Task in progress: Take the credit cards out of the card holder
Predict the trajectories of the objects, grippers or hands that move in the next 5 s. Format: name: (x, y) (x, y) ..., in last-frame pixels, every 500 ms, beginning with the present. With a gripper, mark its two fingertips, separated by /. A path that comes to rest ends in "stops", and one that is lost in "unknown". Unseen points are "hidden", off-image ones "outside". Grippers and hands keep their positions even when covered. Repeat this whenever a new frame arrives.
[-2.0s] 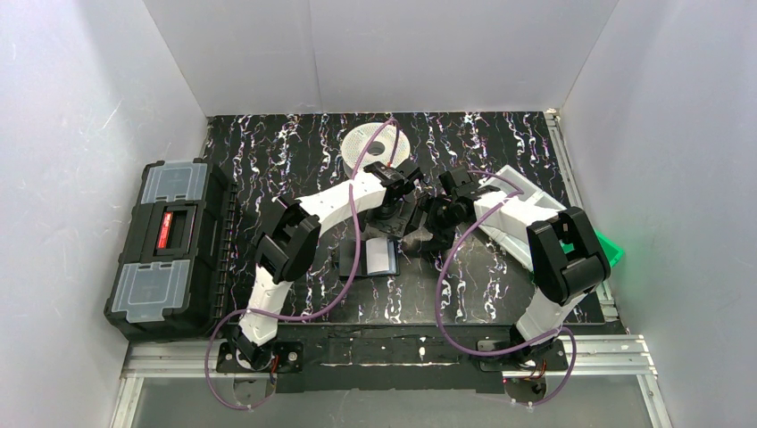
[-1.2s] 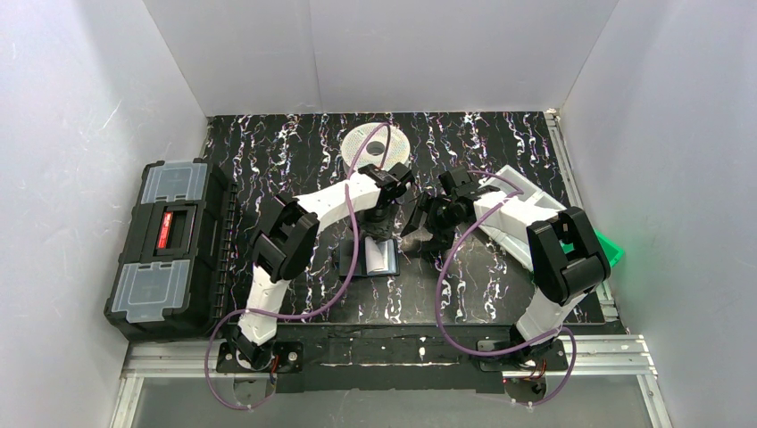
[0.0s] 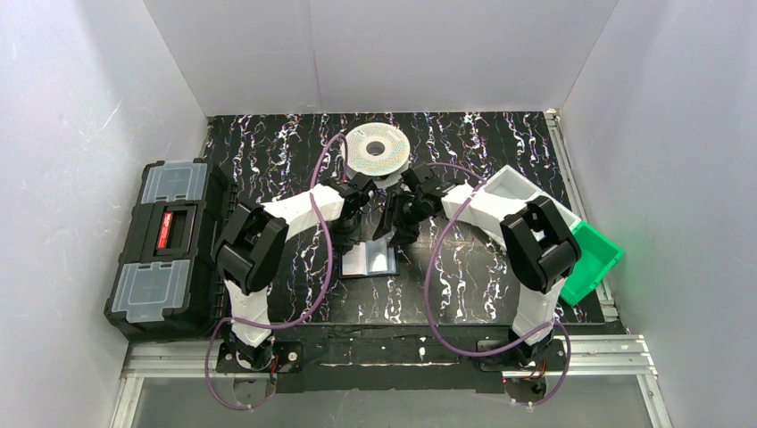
robot's left gripper: (343, 252)/(343, 252) (343, 252)/(343, 252) (343, 252)/(343, 252) (343, 252)/(343, 252) (344, 243)/(347, 244) (342, 236)/(346, 237) (358, 251)/(362, 251) (364, 257)/(366, 257) (352, 257)/(355, 257) (363, 253)/(367, 252) (362, 253)/(366, 252)
robot's right gripper: (374, 237)/(389, 244) (372, 235)/(387, 241) (373, 236)/(388, 242) (366, 240)/(381, 246) (354, 245)/(370, 253) (338, 240)/(358, 252) (333, 242)/(354, 254) (337, 237)/(357, 252) (355, 217)/(373, 233) (379, 229)/(397, 240) (390, 249)/(397, 252)

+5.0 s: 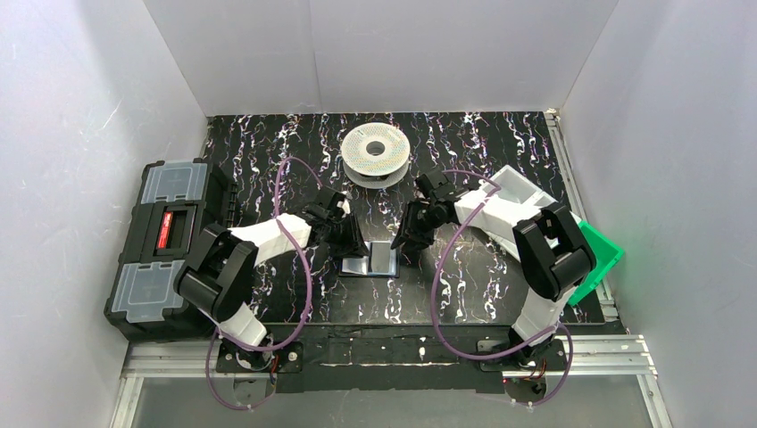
black credit card: (381, 257) (381, 257) (377, 258) (375, 258) (374, 259) (373, 259) (370, 259) (358, 258) (354, 252) (357, 239) (362, 223)
robot's left gripper: (364, 254)/(368, 253) (366, 254)/(370, 253) (369, 255)/(372, 254) (366, 257)/(369, 255) (363, 260)/(366, 258) (362, 258)/(363, 257) (362, 258)/(362, 258) (355, 258)/(355, 258) (346, 253)/(346, 253) (347, 244)/(347, 244) (355, 220)/(355, 220)
robot's right gripper: (392, 247)/(401, 251) (389, 254)/(393, 255) (386, 256)/(388, 256) (386, 256)/(387, 257) (385, 257)/(386, 257) (384, 257)/(385, 257) (384, 257)/(385, 258) (386, 256)/(386, 256) (386, 256)/(387, 256) (378, 235)/(394, 241) (371, 215)/(387, 229)

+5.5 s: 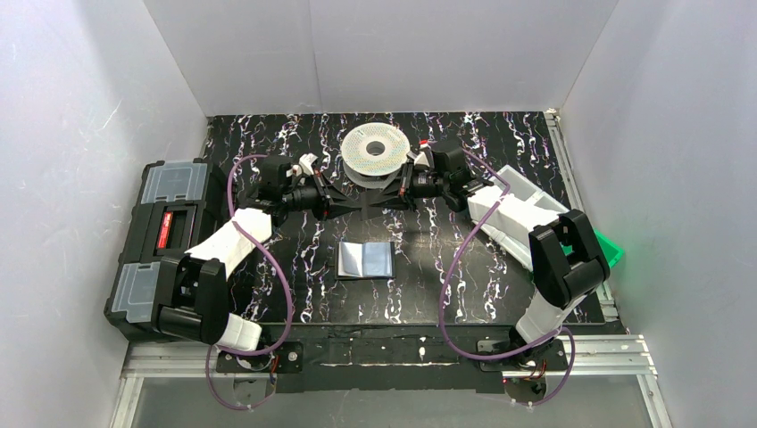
black credit card: (368, 205) (415, 206) (481, 201) (499, 202) (493, 206) hidden hidden hidden hidden (493, 206) (493, 206)
robot's left gripper: (360, 206)/(360, 206) (349, 222)/(363, 208) (354, 230)/(371, 220) (354, 233)/(372, 223) (355, 244)/(376, 238) (365, 254)/(385, 257) (366, 259)/(382, 263) (370, 260)/(370, 260) stops
robot's right gripper: (371, 202)/(371, 202) (427, 197)/(427, 197) (495, 197)/(495, 197) (499, 187)/(507, 197) (495, 177)/(509, 194) (455, 216)/(470, 229) (450, 221)/(464, 234) (440, 226)/(455, 237) (404, 237)/(419, 244) (384, 252)/(392, 255) (385, 255)/(391, 257)

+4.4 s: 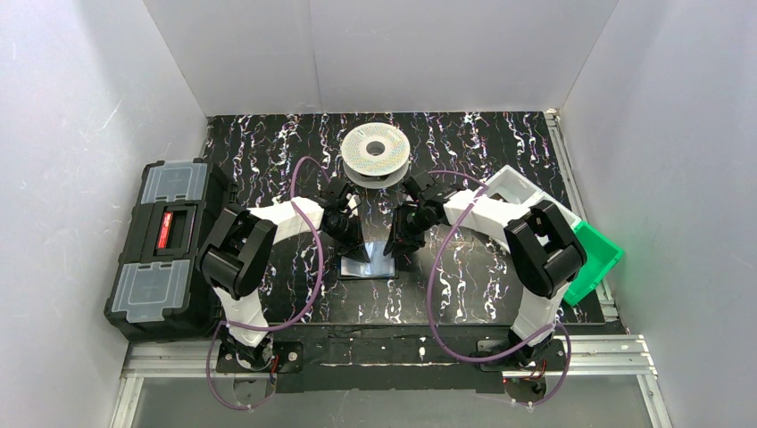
robot's left gripper: (368, 261)/(368, 261) (368, 261)/(368, 261) (363, 261)/(369, 259) (364, 239)/(373, 238) (380, 242)/(383, 241) (376, 247)/(377, 247) (363, 249)/(366, 248) (361, 240)/(364, 239) (368, 241)/(369, 241) (361, 262)/(364, 261) (364, 265)/(367, 263)
robot's right gripper: (384, 252)/(392, 255) (385, 257)/(390, 258) (384, 258)/(384, 258) (381, 253)/(381, 253) (380, 251)/(380, 251) (381, 250)/(381, 250) (382, 245)/(382, 245) (372, 251)/(372, 251) (374, 253)/(374, 253) (389, 265)/(389, 265) (388, 264)/(389, 264)

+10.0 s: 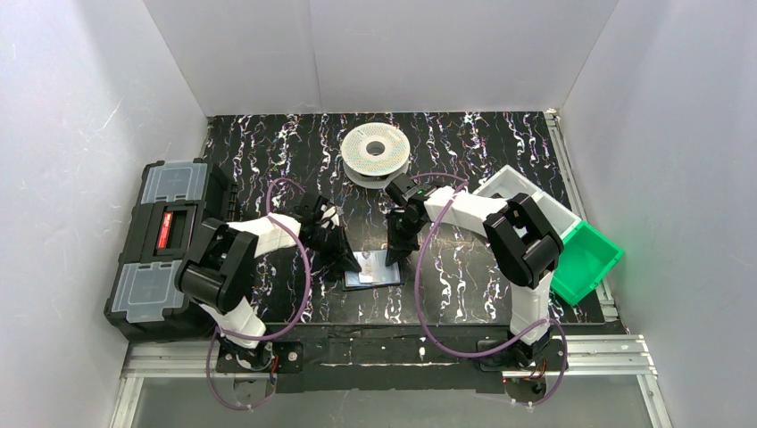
white credit card: (368, 267) (361, 261) (365, 235) (378, 202) (393, 207) (453, 206) (523, 229) (537, 235) (535, 241) (532, 246) hidden
robot's left gripper: (360, 270)/(360, 270) (354, 263)/(354, 263) (360, 231)/(360, 231) (369, 205)/(369, 205) (362, 217)/(371, 203) (356, 231)/(380, 221) (361, 242)/(387, 236) (361, 241)/(386, 236) (359, 243)/(385, 238) (358, 251)/(385, 246) (374, 269)/(394, 271)
robot's right gripper: (387, 263)/(389, 263) (383, 257)/(394, 259) (376, 217)/(395, 226) (377, 205)/(383, 212) (388, 212)/(388, 212) (471, 214)/(471, 214) (528, 236)/(528, 236) (541, 236)/(544, 237) (523, 224)/(539, 238) (456, 240)/(480, 252) (444, 248)/(469, 260)

